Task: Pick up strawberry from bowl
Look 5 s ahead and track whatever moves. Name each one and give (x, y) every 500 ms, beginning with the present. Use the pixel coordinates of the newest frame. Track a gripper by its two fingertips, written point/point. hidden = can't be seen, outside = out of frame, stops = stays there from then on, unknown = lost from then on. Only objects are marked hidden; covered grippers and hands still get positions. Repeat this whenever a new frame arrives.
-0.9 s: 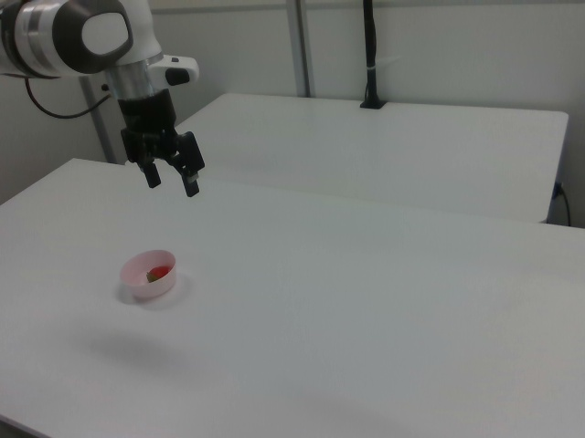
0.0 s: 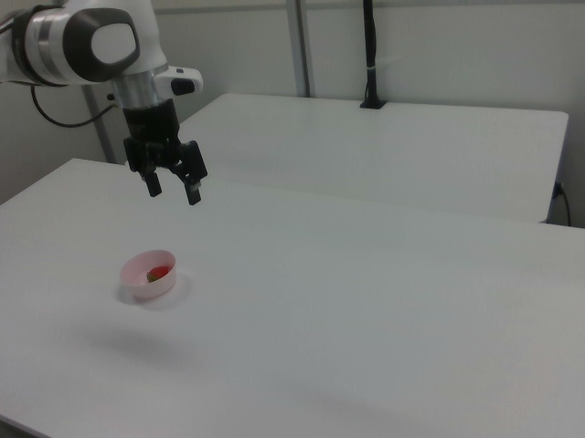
red strawberry: (159, 275) (159, 275) (159, 275) (159, 275) (158, 271) (156, 264) (153, 258) (175, 261) (211, 270) (245, 278) (249, 282)
black robot gripper: (156, 194)/(195, 203) (145, 211)/(180, 218) (142, 231)/(171, 239) (143, 254)/(166, 262) (144, 262)/(162, 269) (144, 259)/(160, 265) (145, 256)/(158, 260) (167, 260)/(181, 263) (202, 268)/(218, 271) (234, 275)/(253, 278) (203, 236)/(229, 239)

